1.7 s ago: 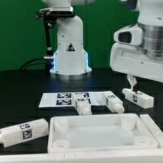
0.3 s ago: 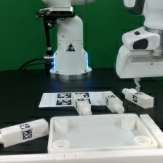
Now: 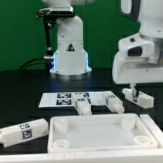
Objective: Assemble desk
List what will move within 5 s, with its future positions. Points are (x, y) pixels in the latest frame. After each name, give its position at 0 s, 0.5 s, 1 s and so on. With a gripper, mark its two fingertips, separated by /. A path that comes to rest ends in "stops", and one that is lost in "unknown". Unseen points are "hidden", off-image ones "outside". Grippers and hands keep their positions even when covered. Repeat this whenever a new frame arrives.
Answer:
white table leg: (139, 98) (139, 98) (139, 98) (139, 98) (139, 98) (139, 98) (139, 98) (138, 98) (138, 98) (137, 91) (138, 79)
gripper: (140, 96)/outside (139, 98)/outside (139, 93)/outside (138, 94)/(162, 93) (137, 92)/(161, 90) (136, 94)/(159, 94) (135, 98)/(157, 99) (134, 99)/(156, 101) (139, 100)/(148, 100) (137, 93)/(147, 93) (137, 86)/(148, 86)

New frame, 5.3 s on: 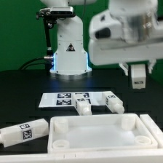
white table leg: (138, 76) (137, 76) (147, 65) (143, 78) (142, 86) (142, 90) (142, 94) (144, 100) (146, 108) (144, 115) (146, 115)
gripper: (133, 75)/(146, 74) (130, 70)/(143, 68) (143, 46)/(158, 44) (139, 60)/(155, 57) (134, 68)/(149, 65) (126, 78)/(141, 77) (132, 76)/(147, 75) (138, 81)/(153, 80) (139, 90)/(154, 88) (139, 98)/(153, 96) (133, 100)/(160, 97)

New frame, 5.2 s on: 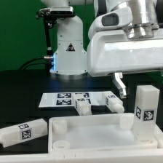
white square tabletop: (99, 134) (99, 134) (100, 134) (103, 133) (103, 133) (103, 134) stops
gripper: (131, 98)/(161, 95) (135, 101)/outside (143, 99)/outside (140, 99)/(157, 100) (140, 99)/(151, 101) (132, 98)/outside (130, 101)/outside (138, 101)/(158, 99) (139, 100)/(153, 102) (138, 99)/(147, 102) (135, 95)/outside

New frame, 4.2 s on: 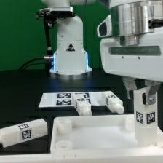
white table leg: (146, 118) (147, 118) (147, 118) (148, 118) stops
gripper: (137, 100)/(148, 103) (135, 98)/(156, 101) (132, 96)/outside (130, 100)/outside (140, 99)/(155, 97) (144, 97)/(157, 99) (146, 96)/(152, 100) (148, 95)/(157, 102) (141, 97)/outside (135, 102)/outside (143, 101)/(159, 102)

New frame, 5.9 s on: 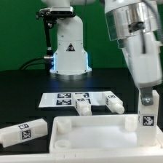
white table leg: (148, 119) (145, 119) stops
gripper: (147, 99)/(148, 104) (148, 98)/(145, 107) (157, 74)/(158, 79) (157, 71)/(159, 76) (148, 72)/outside (143, 79)/outside (138, 83)/outside (126, 87)/(156, 85) (121, 90)/(149, 86) (115, 95)/(137, 90) (110, 97)/(132, 92)

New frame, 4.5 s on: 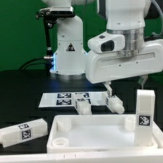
white table leg: (113, 102) (113, 102) (113, 102) (115, 101) (120, 100) (122, 99) (123, 101) (127, 102) (124, 103) (125, 103) (126, 104)
gripper: (115, 95)/(137, 90) (110, 97)/(132, 92) (106, 107)/(127, 104) (108, 108)/(121, 106) (133, 101)/(139, 99) (134, 102)/(137, 99) (135, 103)/(134, 100) (143, 102)/(137, 100) (136, 103)/(128, 101) (135, 103)/(126, 101) (141, 103)/(123, 99)

